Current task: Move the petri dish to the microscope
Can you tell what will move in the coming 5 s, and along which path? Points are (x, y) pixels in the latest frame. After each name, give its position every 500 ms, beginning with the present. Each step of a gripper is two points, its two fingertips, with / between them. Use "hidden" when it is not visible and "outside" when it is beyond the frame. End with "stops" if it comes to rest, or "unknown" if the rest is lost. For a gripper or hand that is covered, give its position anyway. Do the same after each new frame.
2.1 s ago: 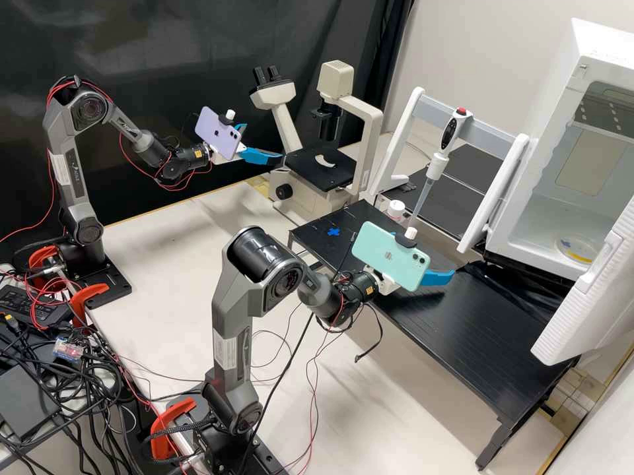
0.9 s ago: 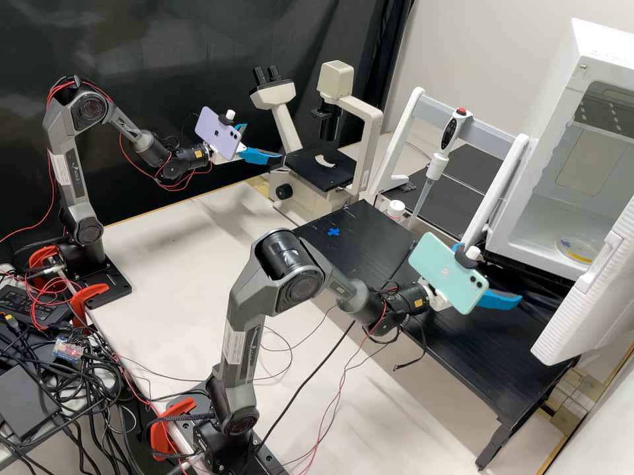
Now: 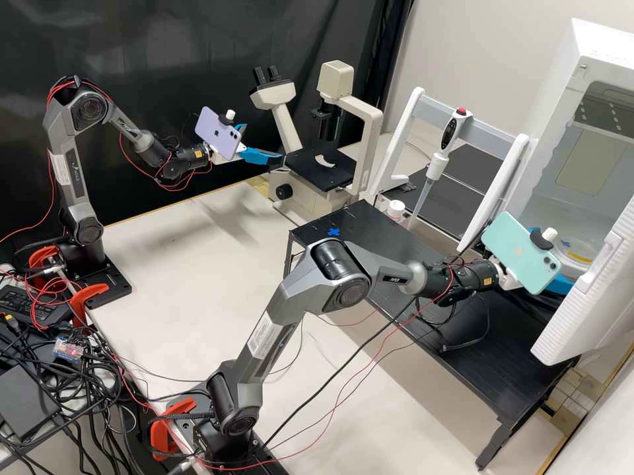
clear petri dish with yellow contents: (577, 249) (577, 249) (577, 249) (577, 249) (577, 249) (577, 249) (577, 249) (576, 250) (575, 251) (572, 260) (550, 259)
robot's right gripper: (589, 288)/(544, 235) (591, 274)/(545, 228) (595, 273)/(548, 228) (603, 264)/(554, 220) (600, 265)/(550, 223) (595, 256)/(562, 229) (594, 257)/(561, 230) (593, 263)/(561, 235) (592, 266)/(559, 238) (598, 278)/(564, 248) (571, 276)/(536, 243)

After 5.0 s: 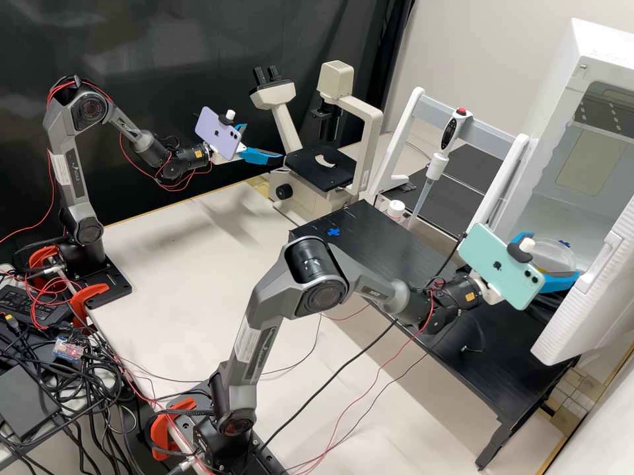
clear petri dish with yellow contents: (550, 259) (468, 235) (390, 210) (338, 183) (320, 172) (311, 161) hidden hidden hidden hidden hidden
robot's right gripper: (571, 276)/(536, 243) (488, 274)/(452, 245) (411, 217)/(371, 201) (360, 183)/(321, 176) (344, 174)/(307, 169) (340, 163)/(305, 160) (337, 162)/(304, 159) (340, 156)/(308, 153) (335, 152)/(302, 150) (341, 161)/(309, 158) (345, 161)/(313, 158)

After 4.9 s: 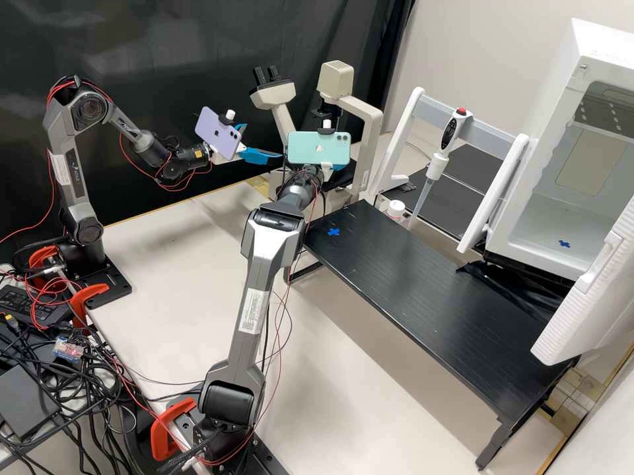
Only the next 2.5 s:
robot's right gripper: (346, 162)/(313, 159) (344, 163)/(293, 160) (343, 169)/(293, 164) (346, 173)/(293, 169) (353, 171)/(295, 166) (390, 210)/(330, 195)

